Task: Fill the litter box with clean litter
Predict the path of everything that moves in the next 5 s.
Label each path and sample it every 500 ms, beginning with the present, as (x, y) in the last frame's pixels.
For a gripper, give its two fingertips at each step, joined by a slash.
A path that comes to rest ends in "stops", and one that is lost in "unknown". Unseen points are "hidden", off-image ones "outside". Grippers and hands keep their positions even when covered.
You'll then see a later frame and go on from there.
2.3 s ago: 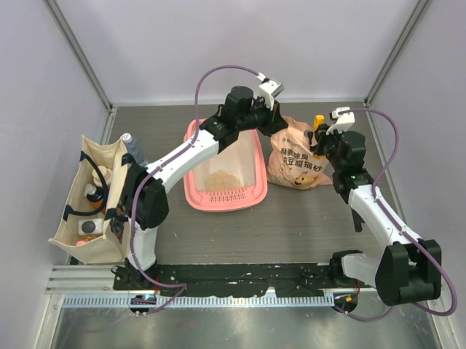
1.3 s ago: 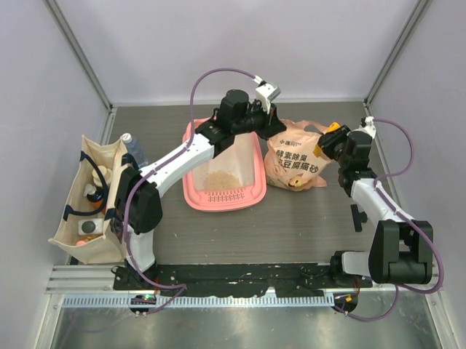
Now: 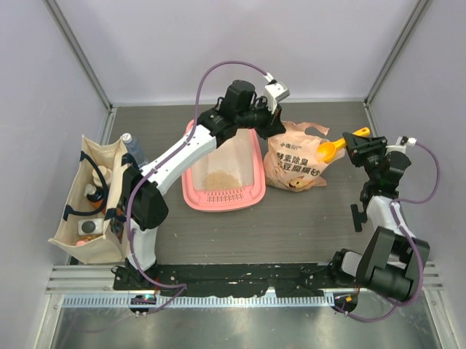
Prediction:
yellow plastic scoop: (338, 145) (339, 150) (341, 150) (347, 142) (356, 134) (339, 115) (305, 90) (263, 97) (233, 124) (226, 119) (245, 99)
robot's left gripper: (285, 129)/(285, 129) (285, 128)/(286, 129) (283, 129)/(284, 129) (279, 127)/(280, 127) (275, 123)/(275, 123) (266, 108)/(277, 121) (232, 104)/(250, 124) (202, 112)/(224, 131) (189, 131)/(210, 149) (188, 133)/(210, 150) (191, 136)/(212, 154)
robot's right gripper: (346, 134)/(346, 139) (346, 142)/(348, 146) (349, 144)/(349, 148) (363, 136)/(361, 141) (375, 132)/(373, 137) (387, 95)/(384, 100) (344, 62)/(343, 68) (265, 85)/(266, 90) (232, 110)/(236, 111) (216, 118)/(220, 115) (236, 66)/(241, 63)

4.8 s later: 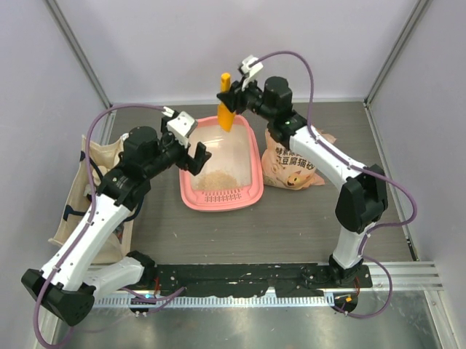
yellow plastic scoop: (226, 104) (289, 89) (312, 178) (328, 157) (338, 115) (333, 116) (318, 129) (308, 136) (309, 139) (310, 141) (311, 142)
robot's left gripper: (189, 136)/(211, 153) (197, 152)/(214, 172) (200, 155)/(216, 174) (201, 153)/(217, 172) (214, 144)/(229, 162) (276, 119)/(287, 140) (286, 135)/(286, 135) (283, 137)/(283, 137) (283, 136)/(283, 137) (284, 135)/(285, 135) (291, 128)/(291, 128)
robot's right gripper: (221, 93)/(225, 89) (286, 76)/(291, 72) (304, 166)/(308, 161) (326, 164)/(331, 165) (346, 88)/(351, 89) (338, 95)/(344, 96) (313, 122)/(319, 123) (300, 128)/(306, 127) (304, 133)/(309, 134) (308, 133)/(312, 135) (302, 133)/(307, 134)

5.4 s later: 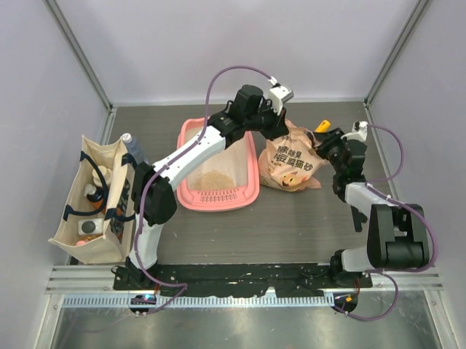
yellow plastic scoop: (312, 142) (321, 148) (332, 141) (339, 136) (354, 112) (323, 85) (263, 105) (225, 137) (221, 137) (278, 95) (384, 97)
robot's left gripper: (288, 130)/(288, 131) (287, 133)/(287, 133) (284, 132)/(285, 133) (283, 133)/(283, 133) (277, 124)/(285, 135) (243, 102)/(257, 120) (199, 118)/(215, 136) (179, 124)/(197, 142) (178, 128)/(196, 146) (188, 130)/(205, 148) (202, 133)/(217, 150)
robot's right gripper: (312, 134)/(315, 137) (327, 139)/(327, 143) (341, 133)/(340, 137) (352, 128)/(350, 133) (377, 100)/(375, 105) (343, 65)/(341, 70) (256, 86)/(257, 91) (222, 118)/(225, 119) (211, 126)/(215, 123) (249, 76)/(254, 75) (389, 81)/(395, 84)

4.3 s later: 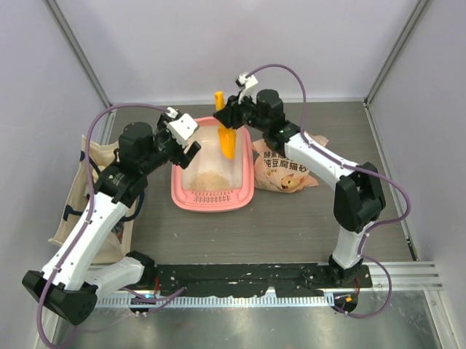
yellow plastic scoop: (225, 128) (342, 55) (363, 153) (339, 204) (330, 209) stops
robot's left gripper: (182, 128)/(199, 146) (197, 132)/(212, 149) (211, 134)/(224, 152) (225, 138)/(235, 157) (245, 140)/(254, 160) (264, 129)/(271, 148) (284, 137)/(284, 137) (282, 127)/(282, 128) (277, 127)/(278, 128) (278, 125)/(279, 126) (271, 107)/(281, 117)
robot's right gripper: (217, 113)/(222, 111) (343, 37)/(349, 38) (364, 146)/(370, 148) (336, 185)/(341, 187) (326, 182)/(340, 190) (320, 169)/(328, 166) (308, 152)/(317, 146) (309, 136)/(320, 134) (302, 145)/(312, 143) (292, 155)/(300, 150) (297, 146)/(297, 146)

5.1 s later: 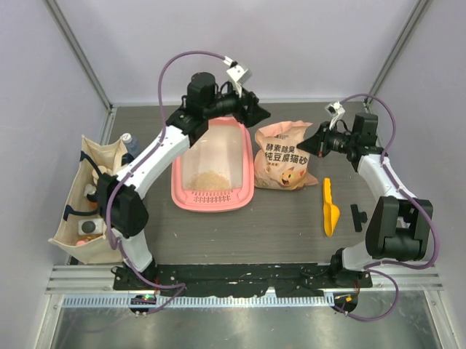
robot's left gripper: (260, 102)/(271, 115) (261, 128)/(270, 144) (255, 135)/(262, 149) (258, 140)/(265, 150) (261, 141)/(265, 146) (259, 142)/(259, 142) (252, 135)/(261, 147) (277, 127)/(284, 134) (276, 134)/(279, 136) (276, 138)/(276, 138) (273, 140)/(273, 140)
robot's right gripper: (298, 146)/(298, 146) (300, 148)/(300, 148) (301, 148)/(301, 148) (302, 146)/(302, 146) (303, 145)/(303, 145) (306, 143)/(306, 143) (312, 140)/(312, 140) (312, 140)/(312, 140) (311, 140)/(311, 140) (311, 141)/(311, 141) (310, 143)/(310, 143)

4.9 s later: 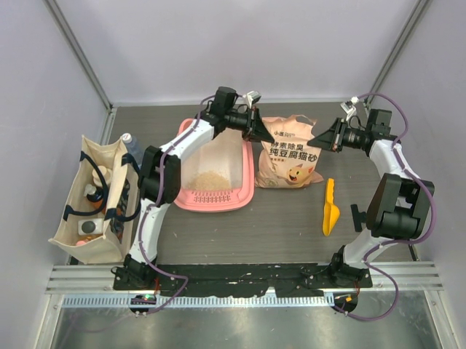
robot's left gripper: (273, 140)/(273, 140) (272, 141)/(272, 141) (266, 130)/(268, 126) (255, 125)/(265, 123) (264, 122)/(275, 136) (279, 136)/(284, 140) (283, 143)/(285, 144) (282, 142)/(282, 142) stops
robot's right gripper: (310, 143)/(310, 143) (309, 145)/(309, 145) (310, 143)/(310, 143) (310, 143)/(310, 143) (310, 143)/(310, 143) (307, 143)/(307, 143) (306, 145)/(307, 145) (316, 145)/(322, 143) (315, 157)/(319, 149) (310, 155)/(312, 149) (304, 156)/(305, 150)

